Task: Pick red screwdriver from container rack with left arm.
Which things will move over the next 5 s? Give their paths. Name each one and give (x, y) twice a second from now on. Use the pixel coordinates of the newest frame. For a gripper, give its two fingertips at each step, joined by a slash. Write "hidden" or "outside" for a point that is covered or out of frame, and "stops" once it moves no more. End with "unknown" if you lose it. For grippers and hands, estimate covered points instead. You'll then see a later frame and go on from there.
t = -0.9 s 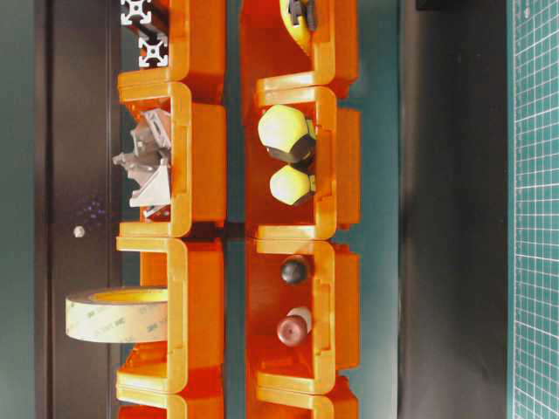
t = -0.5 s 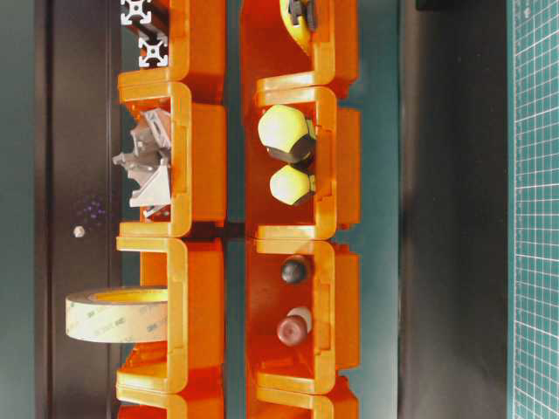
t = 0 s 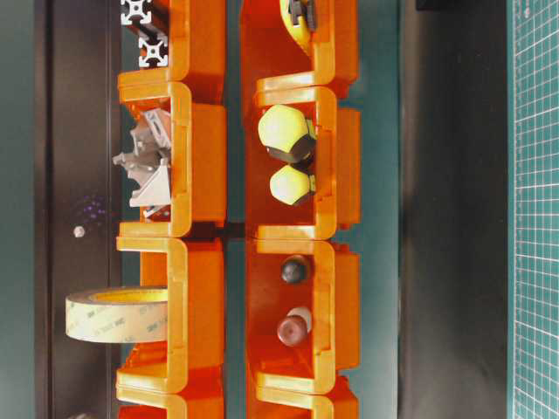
red and white screwdriver: (294, 326) (294, 326) (294, 326) (294, 326) (294, 326) (294, 326) (294, 326) (294, 326) (294, 326) (294, 326) (253, 322)
black robot gripper: outside (194, 333)/(200, 337) (233, 340)/(239, 344) (264, 346)/(270, 350) (262, 337)/(281, 344) (250, 298)/(326, 322) (261, 301)/(334, 321) (270, 315)/(341, 333) (275, 317)/(333, 331) (279, 319)/(326, 328) (219, 321)/(262, 326)

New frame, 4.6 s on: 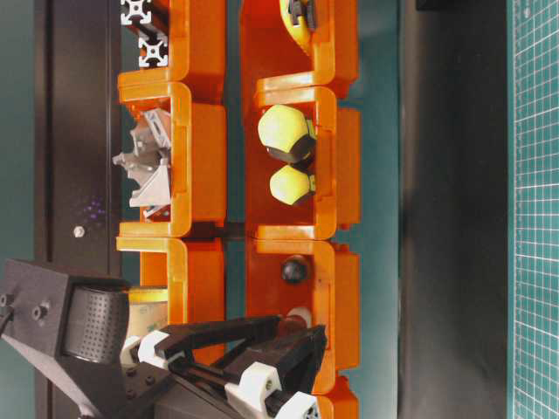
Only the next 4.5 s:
red and white screwdriver: (294, 326) (243, 321) (192, 317) (176, 294) (218, 243) (424, 220) (472, 200) (517, 194) (539, 162) (552, 143)
black robot gripper: (280, 319)/(324, 327) (204, 321)/(247, 326) (128, 324)/(169, 324) (92, 305)/(138, 308) (123, 255)/(182, 272) (376, 222)/(421, 243) (393, 190)/(466, 212) (356, 221)/(450, 249) (281, 318)/(322, 332) (238, 375)/(248, 381)

